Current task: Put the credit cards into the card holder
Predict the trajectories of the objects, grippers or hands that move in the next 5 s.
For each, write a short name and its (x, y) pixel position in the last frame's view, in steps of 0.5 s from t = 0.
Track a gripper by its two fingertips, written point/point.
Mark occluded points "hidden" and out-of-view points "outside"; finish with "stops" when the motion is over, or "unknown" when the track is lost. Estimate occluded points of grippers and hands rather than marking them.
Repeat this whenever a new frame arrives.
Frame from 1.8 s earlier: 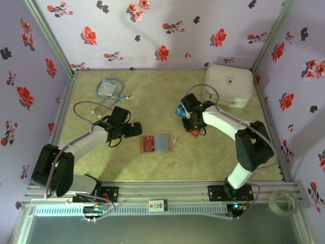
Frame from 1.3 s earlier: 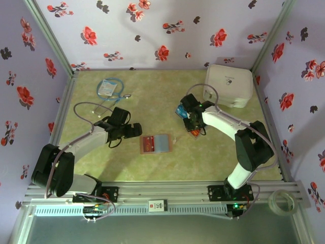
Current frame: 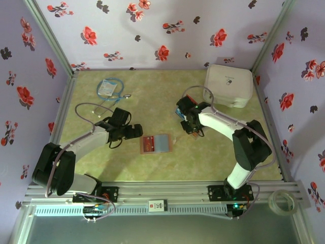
robot's left gripper: (123, 135)/(139, 132) (131, 140)/(148, 138) (134, 143)/(151, 142) (136, 145)/(153, 145) (138, 144)/(155, 144) (139, 144)/(156, 145) (138, 144)/(155, 145) (138, 144)/(155, 145) (136, 145)/(154, 146) (138, 142)/(155, 144) (139, 143)/(156, 145)
robot's right gripper: (190, 129)/(194, 128) (170, 132)/(172, 131) (165, 136)/(165, 136) (164, 140)/(164, 140) (161, 140)/(161, 140) (161, 139)/(161, 139) (162, 138)/(166, 138) (165, 137)/(165, 137) (163, 139)/(163, 139) stops

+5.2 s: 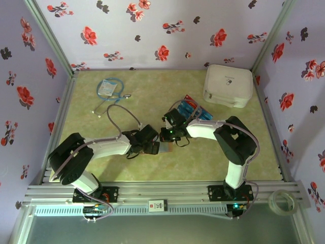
robot's left gripper: (138, 144)/(155, 147) (137, 144)/(154, 147) (137, 144)/(154, 147) (131, 140)/(149, 143) (117, 135)/(136, 133) (116, 137)/(135, 136) (121, 139)/(139, 138) (125, 138)/(143, 137) (126, 137)/(143, 137) (126, 137)/(143, 136) (125, 135)/(143, 134)
robot's right gripper: (161, 139)/(161, 139) (161, 137)/(166, 137) (159, 138)/(163, 138) (152, 138)/(158, 139) (139, 140)/(145, 141) (140, 135)/(147, 136) (165, 131)/(174, 131) (174, 143)/(177, 143) (174, 138)/(177, 137) (179, 123)/(187, 122) (188, 128)/(193, 125)

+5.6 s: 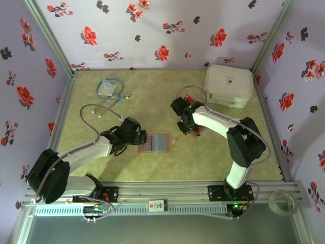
red credit card: (194, 126) (194, 126) (194, 126) hidden (169, 132) (164, 131) (160, 133) (158, 136) (157, 137) (156, 139) (155, 139)
robot's left gripper: (125, 135)/(142, 135) (125, 135)/(142, 134) (125, 135)/(142, 134) (125, 135)/(142, 135) (124, 138)/(142, 140) (125, 142)/(142, 146) (123, 142)/(141, 145) (124, 142)/(141, 145) (122, 145)/(140, 147) stops
robot's right gripper: (188, 129)/(191, 128) (189, 129)/(191, 128) (190, 128)/(190, 128) (188, 118)/(188, 118) (175, 123)/(175, 123) (167, 130)/(167, 130) (164, 132)/(164, 132) (162, 134)/(162, 134) (161, 136)/(161, 136) (160, 137)/(160, 137) (159, 138)/(159, 138)

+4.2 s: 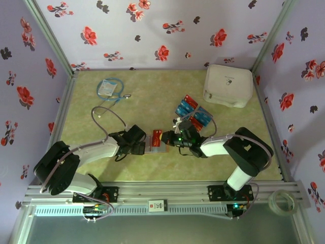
red credit card: (156, 138) (155, 139) (154, 140) (154, 142) (154, 143) (153, 144) stops
robot's left gripper: (122, 145)/(140, 147) (122, 145)/(140, 147) (122, 145)/(140, 147) (122, 145)/(140, 147) (122, 145)/(140, 147) (122, 145)/(140, 147) (122, 145)/(140, 147) (120, 141)/(138, 141) (115, 141)/(133, 140) (113, 145)/(131, 143) (113, 146)/(131, 144)
robot's right gripper: (161, 137)/(161, 137) (160, 138)/(160, 138) (159, 139)/(159, 139) (159, 141)/(159, 141) (159, 143)/(159, 143) (158, 144)/(158, 144) (155, 143)/(157, 143) (151, 140)/(157, 142) (154, 137)/(161, 137) (160, 141)/(161, 141) (157, 142)/(158, 142)

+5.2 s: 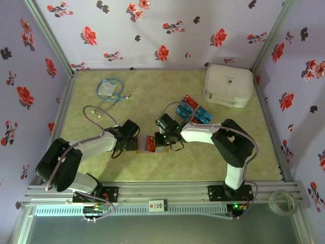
red credit card: (150, 144) (148, 144) (146, 144) (145, 144) stops
robot's right gripper: (157, 143)/(157, 143) (154, 142)/(154, 142) (149, 143)/(149, 143) (149, 142)/(150, 142) (151, 143)/(152, 143) (152, 144)/(152, 144) (150, 144)/(150, 144) (149, 145)/(149, 145) (153, 138)/(157, 138) (156, 142)/(163, 141) (155, 141)/(162, 141)

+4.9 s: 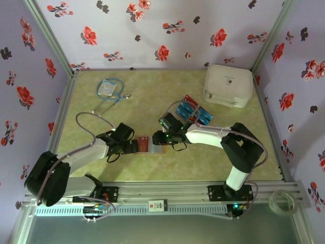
tan card holder with clear sleeves: (150, 145) (150, 145) (150, 145) (149, 144) (149, 144) (148, 144) (147, 143) (148, 143) (148, 143) (152, 143) (157, 142)
robot's left gripper: (116, 149)/(134, 146) (115, 150)/(133, 148) (115, 150)/(133, 148) (115, 150)/(133, 148) (113, 148)/(131, 146) (105, 145)/(123, 140) (105, 146)/(123, 141) (108, 145)/(127, 141) (112, 144)/(130, 140) (113, 144)/(131, 141) (114, 144)/(132, 141)
robot's right gripper: (155, 141)/(162, 141) (156, 142)/(164, 142) (154, 142)/(162, 142) (150, 142)/(158, 142) (141, 139)/(148, 139) (133, 142)/(140, 142) (137, 135)/(145, 136) (162, 140)/(170, 140) (166, 140)/(172, 140) (172, 141)/(172, 141) (177, 134)/(183, 135)

